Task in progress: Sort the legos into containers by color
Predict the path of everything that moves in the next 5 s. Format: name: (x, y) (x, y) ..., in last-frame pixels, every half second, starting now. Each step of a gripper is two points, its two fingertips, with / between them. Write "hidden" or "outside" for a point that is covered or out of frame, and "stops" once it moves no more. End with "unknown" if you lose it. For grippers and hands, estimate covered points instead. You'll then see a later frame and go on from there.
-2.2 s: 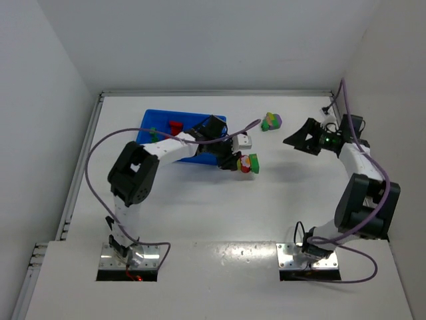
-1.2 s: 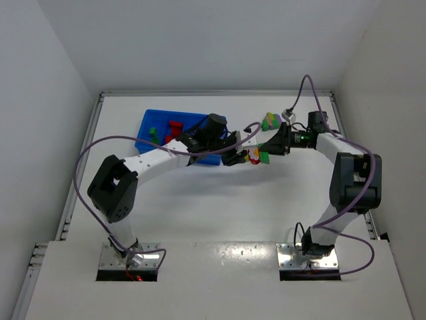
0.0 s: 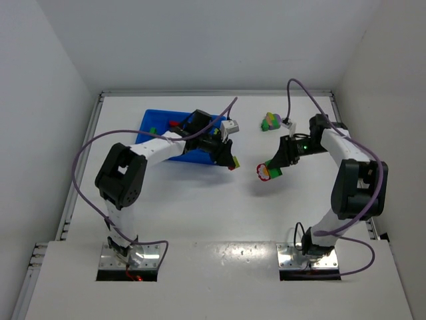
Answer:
red flower-print lego: (263, 172) (260, 175) (256, 170) (249, 169) (234, 176) (221, 179) (206, 171) (192, 168) (179, 168) (171, 169) (169, 171)
small red and lime lego stack: (234, 163) (238, 165) hidden hidden (244, 158) (244, 158) (244, 158) (244, 158) (244, 158) hidden hidden
small green lego: (276, 167) (274, 169) (270, 164) (267, 156) (268, 143) (261, 134) (232, 111) (195, 106) (169, 113) (157, 118) (154, 121)
green lego brick: (274, 169) (270, 171) (266, 166) (259, 165) (244, 174) (231, 176) (215, 166) (199, 160) (186, 160) (177, 161) (174, 163)
flat green lego plate: (270, 170) (267, 172) (263, 167) (255, 166) (240, 173) (227, 175) (211, 167) (196, 162) (183, 162) (174, 163) (171, 165)
robot's left gripper: (234, 161)/(236, 166) (230, 163)/(235, 176) (251, 152)/(248, 162) (252, 160)/(250, 164) (237, 171)/(236, 175) (220, 173)/(220, 179) (204, 169)/(207, 175) (187, 159)/(191, 164) (173, 163)/(178, 167) (163, 164)/(168, 168) (161, 166)/(167, 170)
robot's right gripper: (268, 167)/(270, 165) (266, 169)/(266, 168) (265, 164)/(265, 162) (257, 162)/(256, 159) (263, 145)/(263, 142) (261, 143)/(262, 141) (227, 125)/(228, 127) (193, 101)/(197, 98) (170, 117)/(173, 115) (149, 120)/(152, 118) (150, 127)/(157, 123)

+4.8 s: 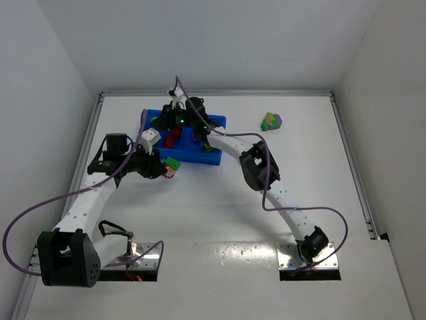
red flower-print lego: (168, 171) (170, 171) (172, 171) (172, 165) (169, 152) (176, 154) (179, 152) (180, 151) (178, 151) (175, 169) (168, 167)
small green lego: (154, 121) hidden hidden hidden hidden hidden hidden (152, 131) stops
green lego brick: (173, 163) (176, 162) (180, 162) (180, 156) (176, 143) (183, 146) (187, 144) (188, 143) (185, 136) (189, 123) (172, 123)
flat green lego plate: (170, 165) (173, 164) (176, 164) (176, 159) (172, 147) (179, 150) (183, 147) (184, 146) (181, 145) (178, 163) (171, 161)
robot's left gripper: (161, 166)/(167, 170) (161, 164)/(166, 168) (167, 167)/(171, 172) (163, 156)/(168, 162) (163, 148)/(169, 154) (171, 151)/(176, 157) (175, 146)/(180, 153) (177, 146)/(181, 152) (175, 145)/(180, 152) (171, 163)/(176, 170) (162, 162)/(168, 168)
robot's right gripper: (150, 124)/(154, 121) (149, 131)/(155, 126) (208, 118)/(205, 114) (200, 130)/(198, 134) (192, 134)/(192, 143) (186, 142)/(187, 149) (187, 141)/(187, 145) (188, 141)/(188, 145) (186, 139)/(186, 142) (188, 123)/(188, 126) (171, 122)/(172, 124)

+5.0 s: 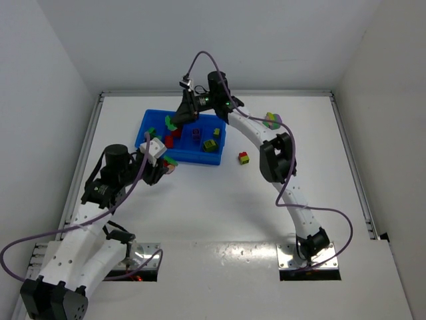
red flower-print lego: (168, 167) (162, 162) (159, 161) (165, 165) (175, 168) (182, 157) (185, 152) (187, 151) (175, 163) (166, 167) (163, 165)
green lego brick: (171, 123) (164, 118) (160, 128) (156, 134) (154, 139) hidden hidden hidden (154, 139) stops
flat green lego plate: (170, 161) (165, 156) (162, 155) (169, 158) (179, 161) (186, 151) (189, 145) (190, 143) (174, 125) (156, 127) (154, 137)
robot's left gripper: (162, 162)/(168, 168) (157, 157)/(163, 163) (153, 157)/(160, 161) (153, 157)/(160, 162) (170, 164)/(175, 169) (179, 149)/(182, 154) (182, 145)/(185, 150) (181, 145)/(184, 149) (171, 165)/(175, 170) (158, 165)/(164, 169) (157, 163)/(163, 167)
robot's right gripper: (171, 122)/(172, 124) (165, 118)/(168, 117) (156, 134)/(159, 132) (149, 134)/(157, 129) (190, 117)/(188, 112) (196, 143)/(189, 137) (191, 145)/(184, 141) (187, 143)/(185, 141) (186, 115)/(184, 113) (145, 132)/(147, 130) (151, 131)/(159, 124)

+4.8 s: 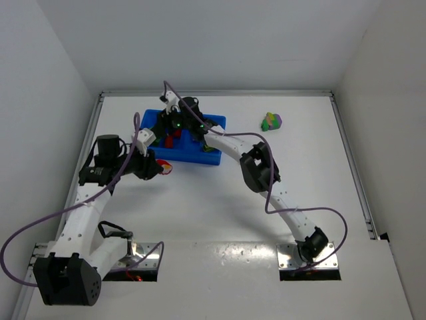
red flower-print lego: (164, 167) (162, 161) (170, 133) (174, 119) (172, 129) (172, 133) stops
green, purple and lime lego stack: (268, 122) (268, 122) hidden hidden hidden (269, 122) (270, 123) (270, 126) (270, 152) (257, 160) (241, 156)
rounded purple lego: (278, 121) (278, 121) hidden hidden hidden (278, 120) (278, 119) hidden hidden (251, 149) (242, 145)
flat green lego plate: (275, 121) (275, 121) hidden hidden hidden (275, 121) (275, 121) hidden hidden hidden (238, 147)
robot's left gripper: (157, 164)/(163, 168) (155, 158)/(161, 161) (157, 127)/(162, 125) (168, 119)/(175, 118) (163, 119)/(182, 118) (195, 105)/(213, 111) (190, 110)/(208, 115) (185, 113)/(203, 118) (191, 125)/(205, 131) (218, 142)/(223, 145) (228, 142)/(233, 144)
robot's right gripper: (151, 131)/(157, 126) (159, 134)/(166, 126) (219, 106)/(234, 98) (246, 136)/(263, 124) (259, 134)/(275, 127) (265, 114)/(285, 113) (262, 109)/(281, 109) (263, 121)/(280, 120) (262, 151)/(276, 148) (246, 158)/(253, 146) (233, 154)/(239, 138)

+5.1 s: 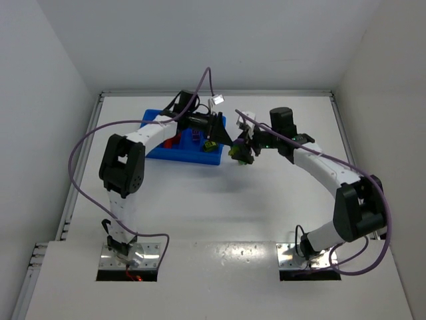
green, purple and lime lego stack: (238, 154) (238, 154) (246, 161) (259, 173) (256, 169) (254, 162) (260, 156) (263, 164) (252, 169) (243, 174) (243, 174)
rounded purple lego: (240, 143) (240, 142) hidden hidden (257, 154) (256, 146) (262, 140) (262, 141) (258, 145) (254, 144) (252, 145)
flat green lego plate: (238, 147) (239, 147) hidden hidden (258, 160) (257, 152) (261, 145) (262, 145) (258, 149) (253, 148) (252, 149)
robot's left gripper: (229, 143)/(234, 144) (234, 143)/(238, 145) (240, 147)/(241, 147) (257, 160)/(258, 161) (254, 154)/(253, 158) (254, 144)/(251, 147) (258, 138)/(256, 142) (259, 137)/(259, 140) (253, 146)/(253, 148) (249, 145)/(249, 147) (249, 147)/(248, 148)
robot's right gripper: (232, 155)/(237, 139) (232, 156)/(237, 139) (235, 156)/(242, 140) (249, 156)/(264, 140) (261, 151)/(270, 150) (260, 150)/(261, 147) (259, 159)/(259, 158) (263, 170)/(265, 169) (260, 162)/(265, 162) (257, 151)/(258, 151) (256, 149)/(256, 149)

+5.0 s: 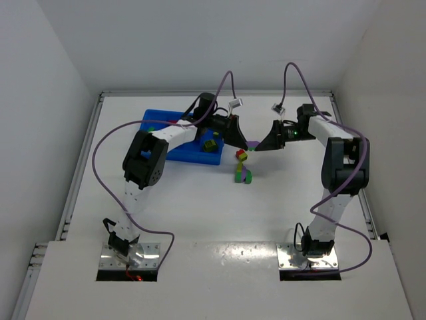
rounded purple lego: (252, 145) (253, 147) (255, 146) (254, 146) (254, 146) (253, 147) (251, 147) (249, 145) (221, 113) hidden (194, 139)
flat green lego plate: (252, 149) (252, 151) hidden hidden (250, 151) (250, 152) (250, 151) (267, 179) (278, 195) stops
robot's left gripper: (249, 147)/(248, 148) (251, 145)/(250, 147) (257, 148)/(255, 152) (256, 149)/(255, 152) (256, 150)/(256, 152) (257, 148)/(256, 150) (256, 145)/(256, 147) (254, 143)/(253, 143) (220, 105)/(222, 107) (192, 118)/(198, 120) (190, 130)/(199, 132)
robot's right gripper: (256, 149)/(256, 149) (257, 153)/(258, 151) (258, 153)/(258, 151) (256, 153)/(257, 150) (256, 153)/(256, 151) (256, 154)/(257, 152) (255, 153)/(256, 151) (254, 155)/(254, 152) (256, 161)/(257, 155) (259, 154)/(265, 148) (274, 181)/(280, 171)

